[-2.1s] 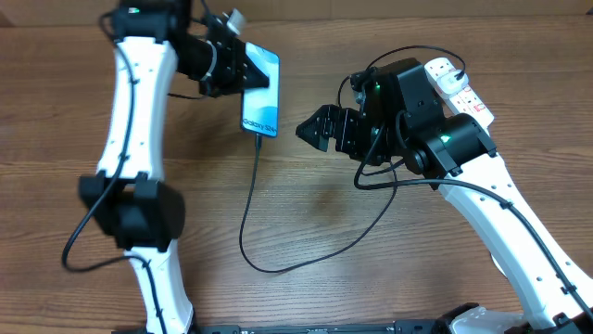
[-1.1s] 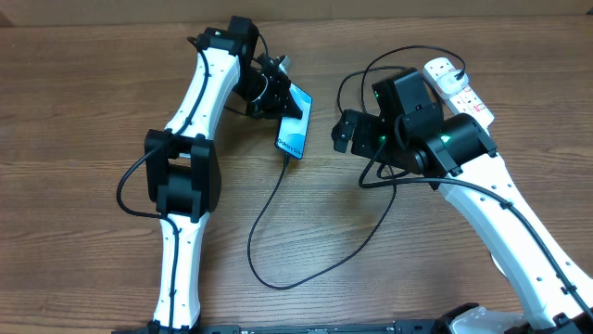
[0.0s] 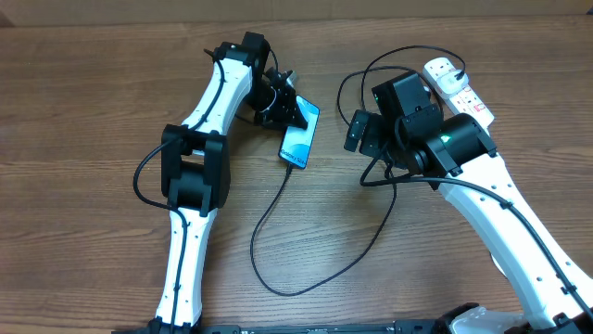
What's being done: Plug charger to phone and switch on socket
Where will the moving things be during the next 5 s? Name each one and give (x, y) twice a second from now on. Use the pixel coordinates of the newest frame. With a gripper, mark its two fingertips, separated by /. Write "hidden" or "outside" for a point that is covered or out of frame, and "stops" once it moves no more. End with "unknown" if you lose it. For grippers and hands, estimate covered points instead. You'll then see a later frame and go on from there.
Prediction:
robot's left gripper: (300, 127)/(305, 126) (289, 133)/(302, 130) (279, 138)/(299, 134) (255, 97)/(284, 94) (205, 60)/(258, 56) stops
robot's right gripper: (354, 134)/(401, 148) (354, 132)/(401, 147) (358, 130)/(405, 145) (407, 92)/(449, 113) (462, 54)/(500, 81) (488, 61)/(526, 86) (488, 79)/(522, 105) (483, 78)/(515, 105) (473, 88)/(503, 114) (470, 90)/(498, 117) (467, 93)/(495, 120)

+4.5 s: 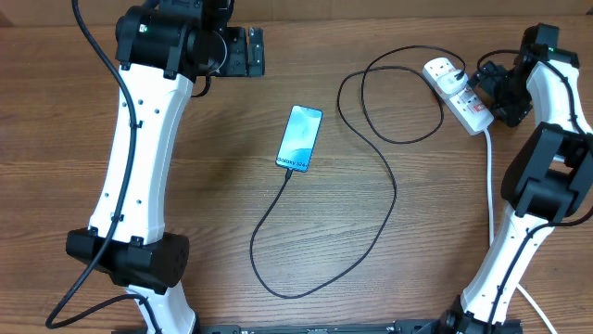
robot's right gripper: (470, 90)/(498, 117) (467, 93)/(495, 120) (463, 100)/(492, 128) (496, 79)/(530, 116) (458, 110)/(509, 140) (453, 184)/(505, 213) (453, 186)/(505, 215) (439, 166)/(490, 185) (425, 185)/(473, 187) (414, 195)/(461, 188) (410, 192)/(458, 180)

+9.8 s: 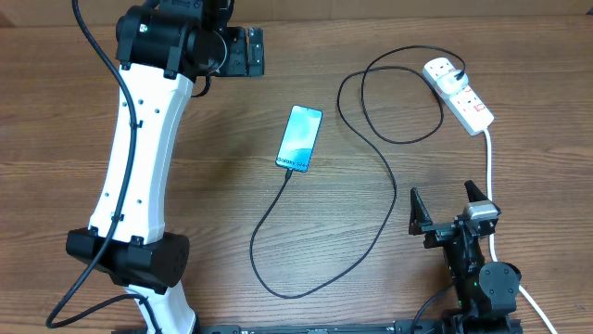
robot's left gripper: (204, 60)/(257, 57) (204, 60)/(257, 57) (204, 60)/(257, 57) (204, 60)/(257, 57) (190, 72)/(246, 69) (176, 84)/(234, 80) (130, 160)/(187, 148) (137, 200)/(190, 191) (153, 202)/(202, 197) (148, 190)/(201, 191) (148, 186)/(200, 186)

